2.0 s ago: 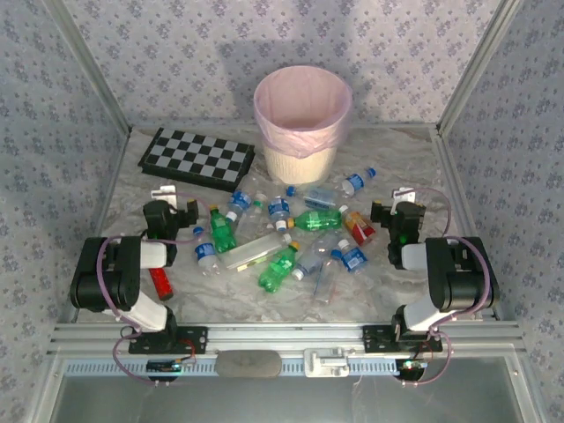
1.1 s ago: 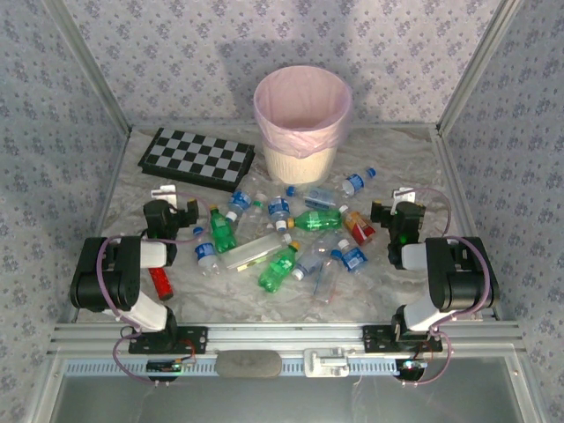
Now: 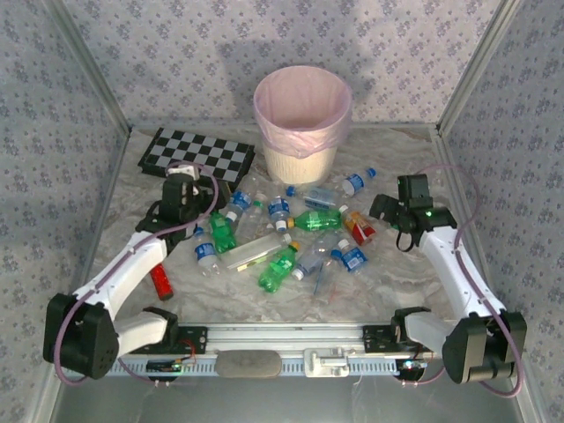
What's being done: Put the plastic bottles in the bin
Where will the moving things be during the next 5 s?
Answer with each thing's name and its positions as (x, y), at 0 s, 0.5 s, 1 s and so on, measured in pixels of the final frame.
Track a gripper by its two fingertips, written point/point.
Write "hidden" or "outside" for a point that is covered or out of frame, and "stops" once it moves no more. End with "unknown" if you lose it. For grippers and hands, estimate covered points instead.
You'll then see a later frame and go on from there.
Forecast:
clear bottle with green label: hidden hidden hidden hidden (367, 88) (329, 80) (299, 84) hidden hidden hidden hidden
robot's left gripper: (192, 195)/(221, 187) (220, 212)/(249, 207) (220, 207)/(249, 200) (206, 209)/(235, 199) (197, 212)/(225, 200) (180, 229)/(209, 216) (170, 236)/(198, 222) (171, 237)/(198, 223) (175, 242)/(202, 228) (184, 254)/(213, 242) (189, 261)/(218, 250)
robot's right gripper: (380, 208)/(411, 220) (379, 241)/(408, 254) (376, 249)/(395, 259) (382, 237)/(398, 245) (373, 139)/(389, 145) (312, 89)/(327, 94) (290, 112)/(306, 115) (285, 100)/(315, 105) (315, 98)/(350, 102) (356, 162)/(390, 167) (376, 195)/(405, 209)

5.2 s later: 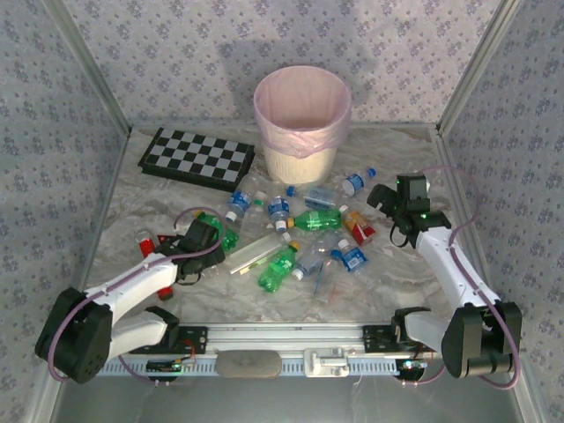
blue-capped water bottle: (204, 254) (203, 244) (208, 198) (244, 111) (286, 85) hidden hidden hidden hidden hidden hidden
robot's left gripper: (190, 261)/(215, 252) (195, 254)/(208, 249) (194, 204)/(208, 200) (240, 104)/(254, 103) (281, 93)/(293, 95) (275, 100)/(304, 104) (268, 97)/(299, 100) (236, 141)/(268, 146) (212, 201)/(242, 200) (201, 231)/(229, 223) (192, 232)/(219, 220)
robot's right gripper: (378, 195)/(406, 211) (374, 194)/(400, 211) (357, 200)/(385, 215) (353, 207)/(382, 220) (350, 208)/(380, 218) (346, 206)/(376, 213) (360, 201)/(387, 213) (363, 180)/(385, 197) (347, 171)/(366, 188) (345, 167)/(360, 184) (347, 170)/(357, 183)

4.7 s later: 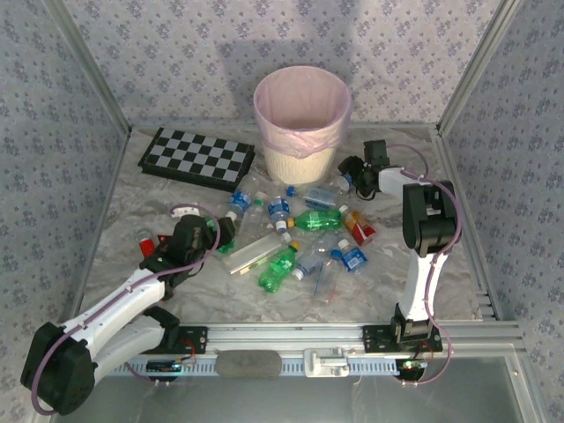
blue-capped water bottle: (346, 181) (349, 180) (361, 173) (371, 145) (345, 97) (309, 93) hidden hidden hidden hidden hidden
robot's left gripper: (198, 230)/(227, 222) (187, 234)/(214, 220) (187, 234)/(213, 221) (186, 230)/(211, 215) (188, 230)/(212, 216) (178, 239)/(202, 223) (175, 242)/(199, 226) (176, 243)/(201, 226) (194, 234)/(221, 221) (201, 236)/(227, 221) (205, 238)/(224, 226)
robot's right gripper: (344, 169)/(358, 185) (348, 171)/(356, 182) (359, 169)/(367, 179) (371, 142)/(383, 149) (341, 86)/(355, 90) (301, 88)/(316, 90) (287, 94)/(314, 96) (296, 94)/(328, 92) (325, 144)/(359, 141) (335, 193)/(365, 195) (335, 194)/(365, 199)

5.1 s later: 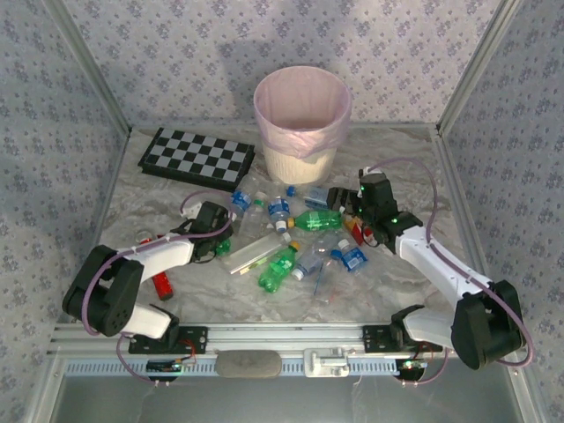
green soda bottle: (216, 233) (211, 229) (236, 174) (262, 120) (284, 80) (290, 103) (297, 126) stops
robot's left gripper: (206, 237)/(223, 226) (202, 232)/(216, 223) (195, 185)/(212, 179) (233, 114)/(251, 114) (281, 73)/(298, 76) (284, 102)/(308, 105) (281, 94)/(310, 99) (261, 114)/(292, 121) (218, 178)/(248, 175) (225, 211)/(252, 202) (228, 211)/(254, 201)
robot's right gripper: (334, 193)/(364, 199) (334, 194)/(363, 199) (332, 194)/(361, 200) (333, 201)/(362, 207) (342, 201)/(371, 209) (349, 201)/(378, 209) (350, 205)/(380, 212) (348, 213)/(380, 213) (348, 217)/(374, 215) (346, 228)/(370, 226) (350, 227)/(367, 226)

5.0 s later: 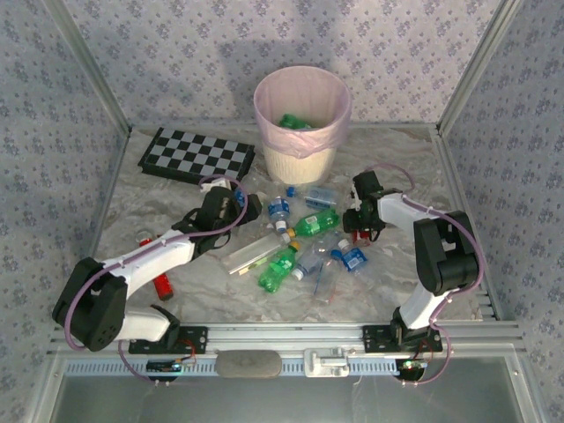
bottle with red and gold label: (360, 224) (367, 205) (362, 160) (336, 95) (305, 91) (296, 108) (287, 124) hidden hidden hidden hidden
robot's left gripper: (228, 211)/(254, 201) (222, 211)/(249, 201) (204, 223)/(232, 211) (186, 235)/(214, 222) (179, 245)/(206, 231) (178, 249)/(205, 234) (178, 249)/(205, 235) (183, 249)/(210, 236) (199, 207)/(228, 199) (218, 185)/(245, 182) (231, 182)/(251, 183)
robot's right gripper: (350, 227)/(367, 226) (356, 205)/(373, 205) (351, 155)/(366, 156) (324, 92)/(339, 92) (293, 89)/(307, 89) (282, 103)/(297, 102) (278, 99)/(301, 98) (282, 101)/(307, 100) (301, 140)/(330, 136) (323, 188)/(353, 187) (330, 192)/(360, 196)

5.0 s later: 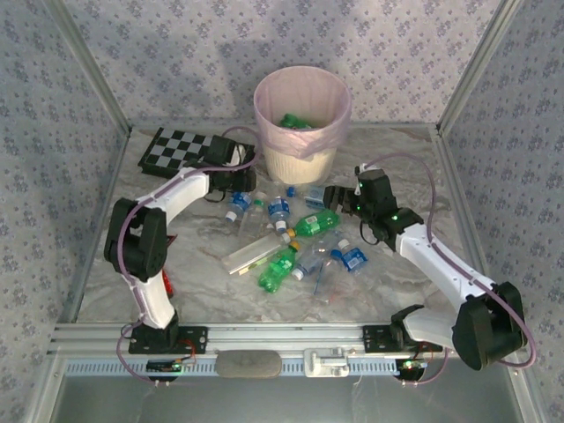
white-capped bottle with blue label: (241, 198) (243, 199) (245, 201) (244, 201) (242, 201) (225, 177) (243, 128) (285, 89) (297, 100) hidden hidden
robot's left gripper: (231, 182)/(251, 183) (233, 190)/(252, 190) (236, 196)/(255, 196) (237, 198)/(255, 199) (235, 196)/(250, 197) (215, 173)/(231, 171) (222, 118)/(239, 116) (282, 77)/(299, 79) (290, 99)/(307, 101) (288, 100)/(314, 104) (290, 96)/(320, 104)
robot's right gripper: (330, 192)/(360, 196) (333, 192)/(363, 197) (334, 191)/(364, 197) (335, 191)/(365, 196) (337, 190)/(367, 196) (336, 191)/(366, 196) (335, 190)/(365, 196) (340, 191)/(369, 198) (343, 193)/(373, 200) (344, 194)/(373, 201) (342, 206)/(372, 213)

